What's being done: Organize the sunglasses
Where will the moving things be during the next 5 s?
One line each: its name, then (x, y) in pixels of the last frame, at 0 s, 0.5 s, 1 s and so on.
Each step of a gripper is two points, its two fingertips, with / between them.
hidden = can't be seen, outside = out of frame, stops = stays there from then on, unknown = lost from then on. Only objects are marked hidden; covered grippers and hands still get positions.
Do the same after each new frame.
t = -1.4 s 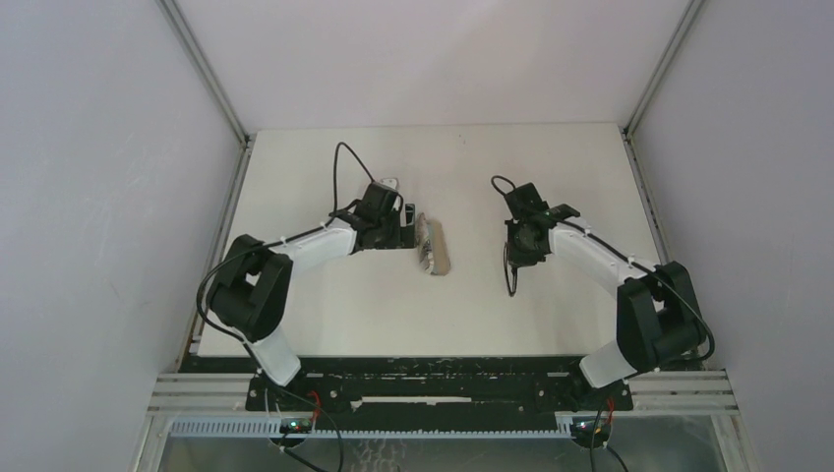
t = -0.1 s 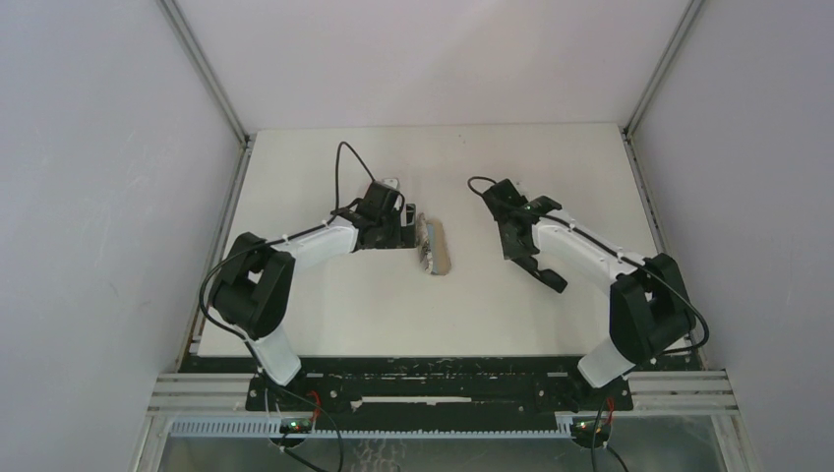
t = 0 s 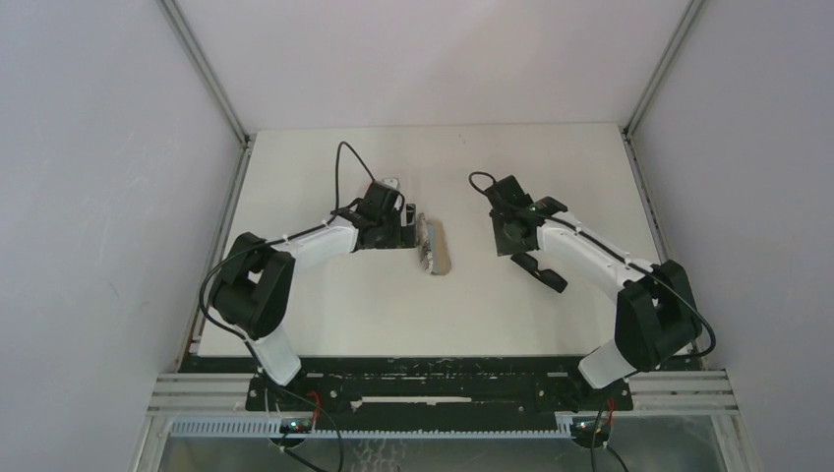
light blue cloth: (430, 244) (430, 244) (430, 244) (431, 246) (431, 257) stops
left gripper: (417, 240)/(417, 245) (414, 238)/(412, 244) (411, 235)/(408, 242) (411, 232)/(407, 239) (430, 234)/(428, 238) (433, 236)/(430, 240) (434, 240)/(431, 244) stops
right gripper: (498, 256)/(509, 254) (479, 251)/(487, 252) (460, 247)/(465, 250) (444, 245)/(447, 249) (443, 256)/(446, 260) stops

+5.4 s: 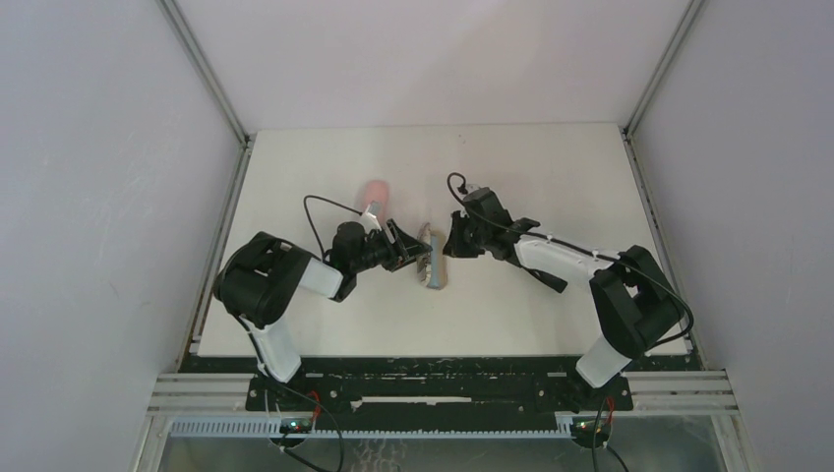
right gripper: (442, 250)/(444, 254) (431, 258)/(434, 263) (429, 258)/(431, 263) (428, 258)/(430, 263) (434, 258)/(437, 263) (437, 255)/(440, 258) (436, 259)/(438, 263) stops

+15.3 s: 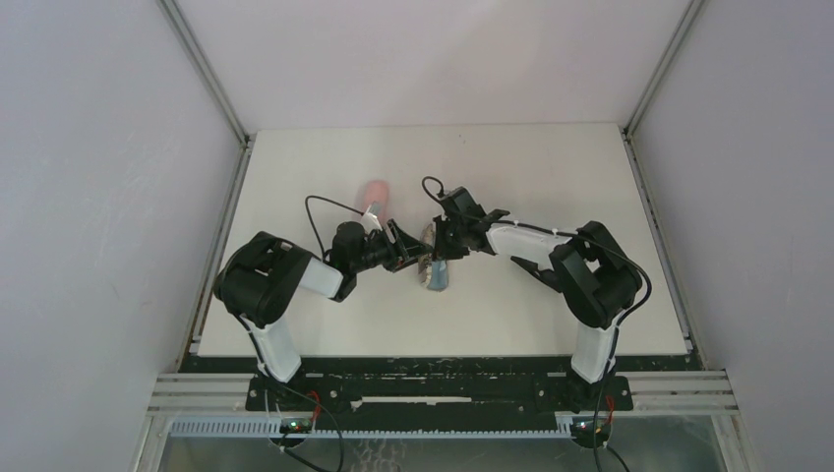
right gripper: (431, 258)/(435, 261) (430, 261)/(435, 265) (431, 258)/(435, 262) (477, 258)/(484, 260) (504, 278)/(514, 274) (511, 284)/(523, 277) (514, 284)/(528, 275) (518, 280)/(532, 272) (520, 280)/(534, 272) (521, 278)/(535, 270) (527, 267)/(534, 263)

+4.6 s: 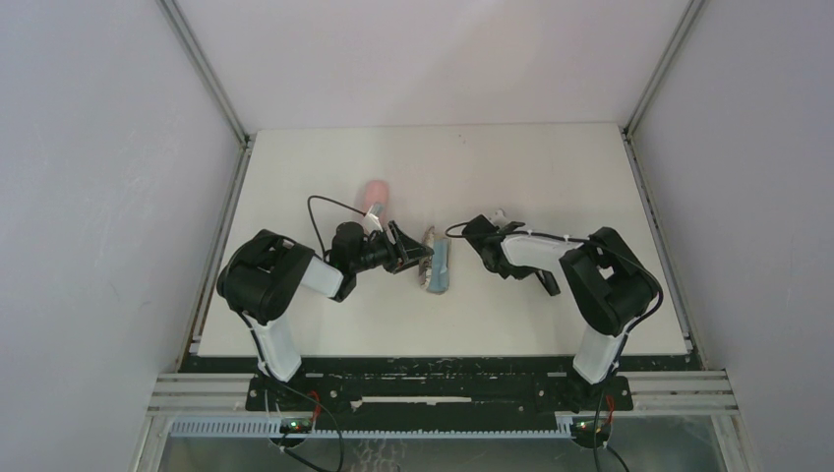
black sunglasses: (541, 270) (526, 262) (480, 256) (441, 262) (440, 253) (440, 256) stops
right gripper: (521, 278)/(536, 270) (520, 264)/(526, 261) (482, 253)/(483, 257) (444, 258)/(445, 263) stops

